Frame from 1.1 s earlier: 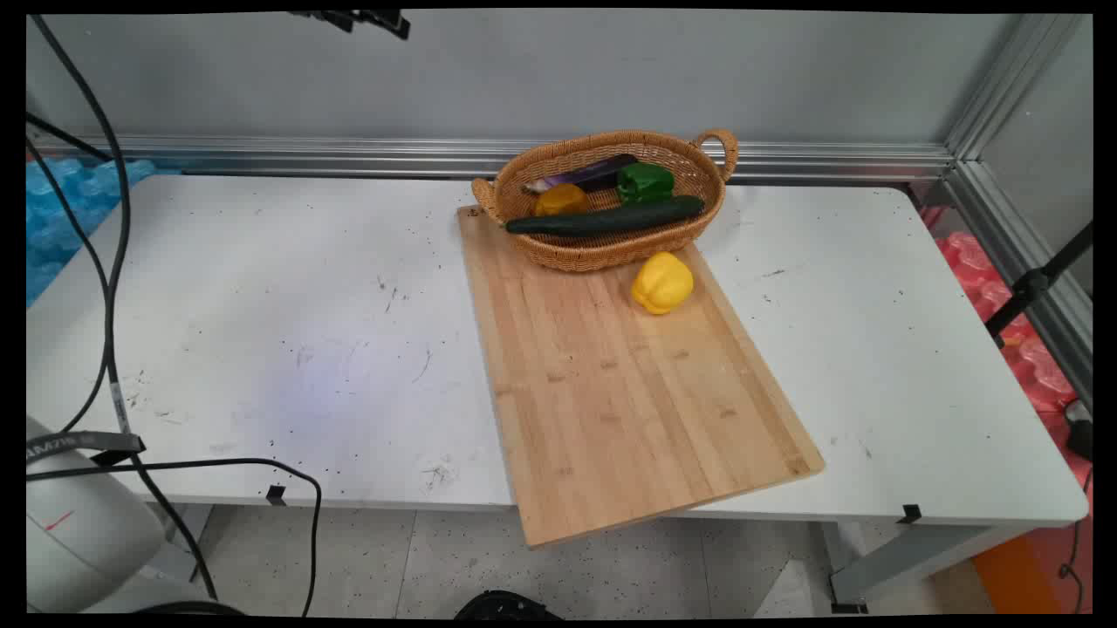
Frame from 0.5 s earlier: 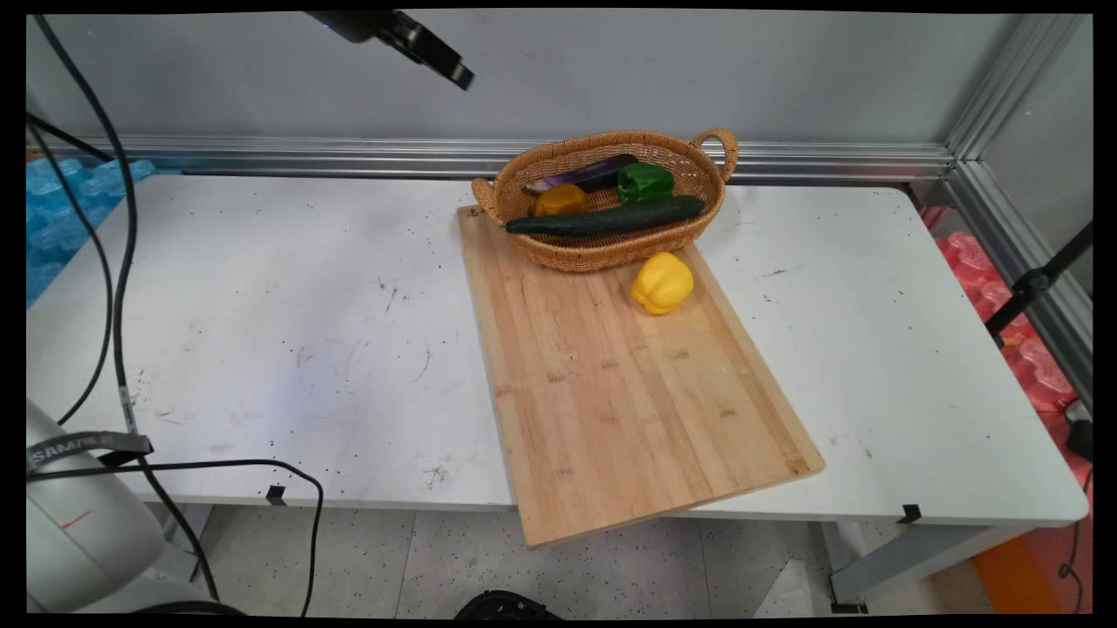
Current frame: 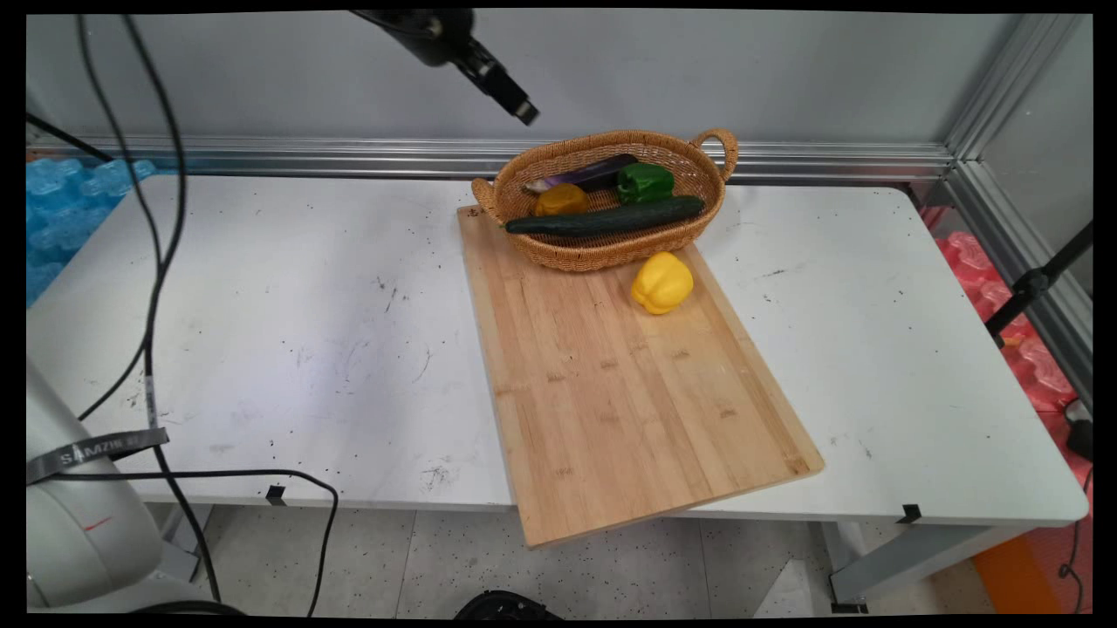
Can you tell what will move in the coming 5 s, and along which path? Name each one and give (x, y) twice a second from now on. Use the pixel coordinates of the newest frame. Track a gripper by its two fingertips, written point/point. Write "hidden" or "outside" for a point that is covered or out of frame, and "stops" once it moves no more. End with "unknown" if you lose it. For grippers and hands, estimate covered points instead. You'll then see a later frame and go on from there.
long green cucumber: (609, 220) (609, 220) (609, 220) (609, 220) (605, 214) (598, 204) (593, 189) (592, 170) (601, 191) (621, 262) (646, 333)
black robot gripper: (532, 119)/(522, 112) (590, 156)/(584, 149) (606, 187)/(600, 173) (620, 216)/(614, 195) (622, 224)/(615, 201) (613, 213)/(607, 191) (605, 200)/(600, 179) (600, 184)/(596, 164) (610, 205)/(604, 182) (619, 279)/(622, 253) (632, 348)/(644, 325)

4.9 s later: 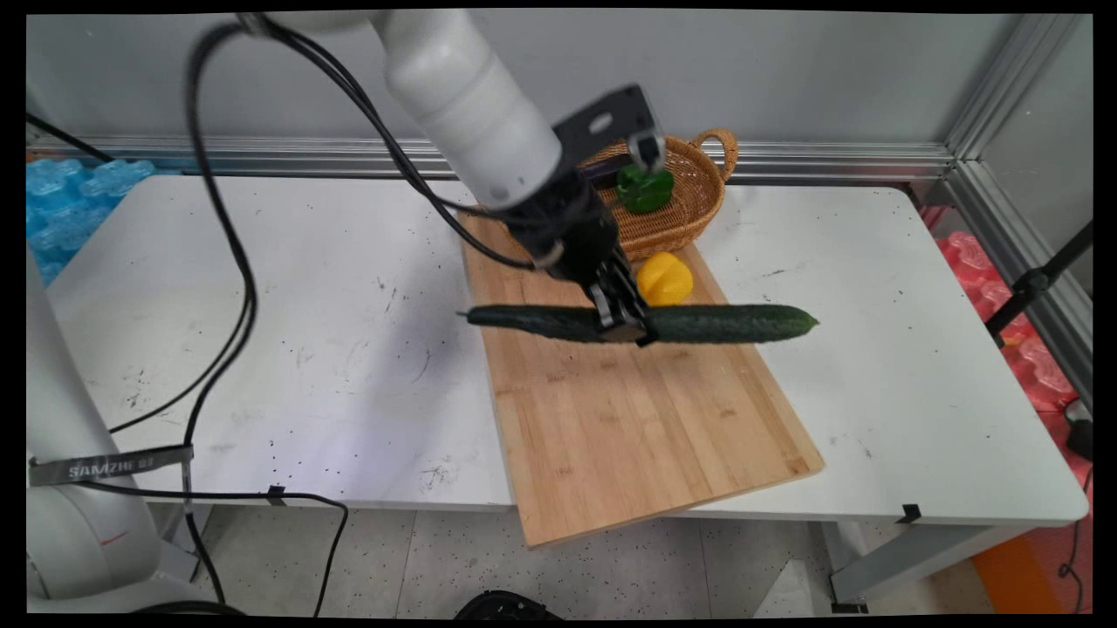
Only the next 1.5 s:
long green cucumber: (644, 324) (652, 383) (649, 415) (649, 431)
black robot gripper: (632, 340)/(642, 316) (634, 396)/(652, 378) (637, 433)/(646, 407) (640, 452)/(640, 420)

